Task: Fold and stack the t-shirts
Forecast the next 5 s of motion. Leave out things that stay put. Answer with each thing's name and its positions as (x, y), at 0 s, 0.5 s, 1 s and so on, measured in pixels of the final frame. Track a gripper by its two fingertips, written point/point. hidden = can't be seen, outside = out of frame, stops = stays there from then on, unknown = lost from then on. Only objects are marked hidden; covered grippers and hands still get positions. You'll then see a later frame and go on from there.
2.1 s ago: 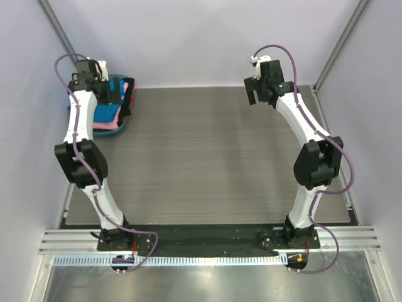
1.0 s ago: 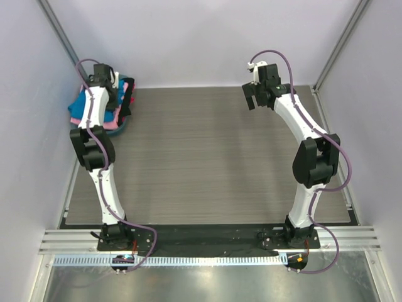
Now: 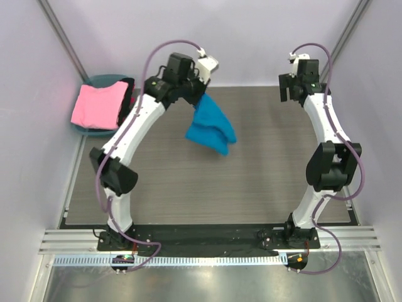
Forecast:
blue t-shirt: (210, 127) (204, 143) (202, 148) (210, 115) (218, 79) (212, 105) (231, 107) (228, 122) (227, 124) (226, 124) (220, 121)
robot's left gripper: (202, 96)/(204, 97) (165, 112)/(178, 116) (139, 119)/(153, 121) (139, 119)/(152, 120) (145, 114)/(158, 115) (146, 110)/(158, 111) (147, 110)/(160, 112) (153, 111)/(165, 113) (150, 118)/(160, 119) (141, 118)/(156, 120) (143, 118)/(157, 120)
robot's right gripper: (285, 95)/(307, 91) (225, 152)/(233, 137) (217, 153)/(224, 141) (219, 142)/(219, 141) (232, 84)/(232, 84) (219, 92)/(219, 91) (236, 102)/(237, 101) (232, 111)/(238, 105) (209, 126)/(213, 120) (208, 121)/(209, 121) (207, 88)/(207, 87)

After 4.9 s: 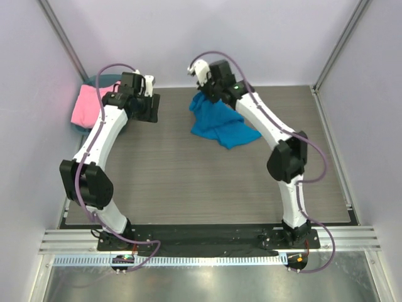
blue t-shirt: (222, 122) (212, 118) (225, 144) (227, 144) (227, 144) (227, 144) (229, 145) (237, 135) (222, 139) (211, 155) (212, 154)
robot's left gripper: (143, 118)/(157, 120) (152, 113)/(165, 115) (183, 133)/(191, 136) (210, 163)/(216, 169) (214, 169)/(222, 177) (218, 169)/(224, 175) (223, 170)/(223, 170) (176, 128)/(176, 128) (125, 121)/(125, 121) (148, 122)/(148, 122) (149, 122)/(149, 122)
robot's right gripper: (206, 93)/(206, 93) (250, 65)/(250, 64) (262, 121)/(262, 121) (267, 115)/(267, 115) (269, 115)/(269, 115) (269, 117)/(269, 117) (271, 121)/(271, 121) (277, 109)/(277, 109) (299, 115)/(299, 115) (282, 121)/(287, 119) (261, 135)/(265, 132)

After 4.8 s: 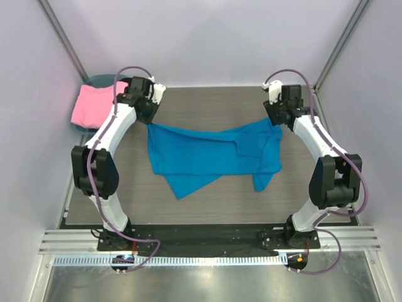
blue t-shirt: (212, 154) (212, 154) (212, 154) (212, 154) (212, 154) (212, 154) (199, 148) (199, 148) (199, 148) (199, 148) (204, 147)
robot's left gripper: (149, 122)/(149, 122) (149, 122)/(149, 122) (148, 121)/(148, 121) (148, 121)/(148, 121) (148, 121)/(148, 121) (148, 121)/(148, 121) (137, 107)/(137, 107) (143, 108)/(143, 108) (144, 112)/(144, 112) stops
robot's right gripper: (271, 119)/(278, 115) (256, 148)/(260, 146) (285, 158)/(288, 156) (277, 151)/(283, 146) (268, 160)/(272, 155) (270, 159)/(270, 159) (301, 146)/(301, 146) (260, 138)/(265, 133) (251, 152)/(257, 144) (252, 158)/(256, 153) (268, 151)/(268, 151)

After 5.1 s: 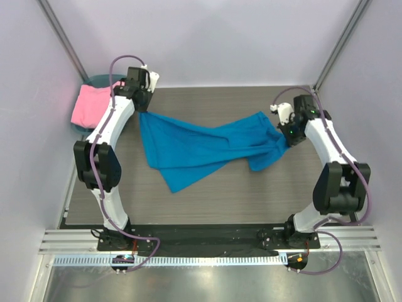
blue t-shirt: (207, 146) (212, 146) (214, 147) (214, 147) (214, 147) (214, 147) (214, 142) (214, 126) (222, 104) (247, 153) (283, 201)
robot's left gripper: (141, 109)/(141, 109) (145, 106)/(145, 106) (147, 108)/(147, 108) (148, 108)/(148, 108) (148, 109)/(148, 109) (148, 109)/(148, 109) (147, 109)/(147, 109) (137, 71)/(137, 71) (99, 71)/(99, 71) (71, 88)/(71, 88) (134, 94)/(136, 96)
robot's right gripper: (288, 145)/(289, 145) (280, 140)/(285, 137) (263, 151)/(266, 148) (260, 150)/(264, 148) (259, 151)/(262, 149) (260, 152)/(263, 150) (264, 136)/(264, 136) (291, 74)/(291, 74) (352, 55)/(352, 55) outside (315, 76)/(315, 76)

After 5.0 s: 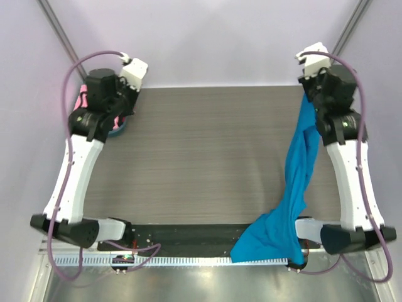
blue t-shirt: (286, 204) (268, 191) (263, 173) (262, 167) (262, 167) (261, 167) (261, 167) (261, 168) (242, 157) (221, 162) (219, 164)
robot's left gripper: (134, 94)/(136, 96) (181, 117)/(190, 123) (221, 149)/(229, 153) (236, 162)/(244, 163) (244, 170)/(246, 170) (238, 164)/(242, 165) (235, 162)/(241, 163) (242, 168)/(243, 169) (209, 128)/(209, 128) (190, 155)/(190, 156) (172, 166)/(178, 171)
robot's right gripper: (315, 76)/(315, 76) (284, 67)/(284, 67) (279, 87)/(279, 87) (283, 88)/(283, 88) (283, 90)/(283, 90) (283, 92)/(283, 92) (282, 93)/(282, 93) (282, 96)/(282, 96) (284, 79)/(284, 79) (269, 98)/(269, 98) (268, 121)/(268, 121)

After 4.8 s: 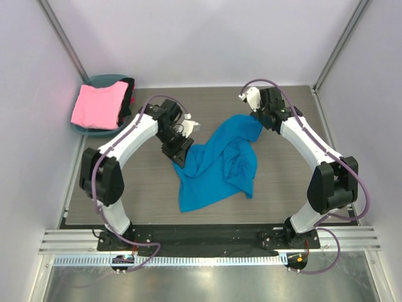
blue t-shirt: (219, 164) (219, 164) (219, 164) (219, 164) (219, 164) (219, 164) (219, 164) (219, 164) (219, 163) (220, 155) (210, 127)
robot's left gripper: (178, 164)/(184, 167) (170, 166)/(176, 171) (175, 159)/(181, 162) (175, 164)/(180, 166) (175, 168)/(179, 170) (178, 166)/(180, 167) (178, 165)/(180, 166) (177, 165)/(179, 166) (177, 164)/(177, 164) (174, 131)/(174, 131) (150, 82)/(150, 82)
robot's right gripper: (268, 119)/(268, 119) (268, 122)/(268, 122) (268, 123)/(268, 123) (268, 125)/(268, 125) (268, 125)/(268, 125) (268, 125)/(268, 125) (268, 125)/(268, 125) (267, 125)/(267, 125) (267, 125)/(267, 125) (277, 94)/(277, 94) (308, 50)/(308, 50)

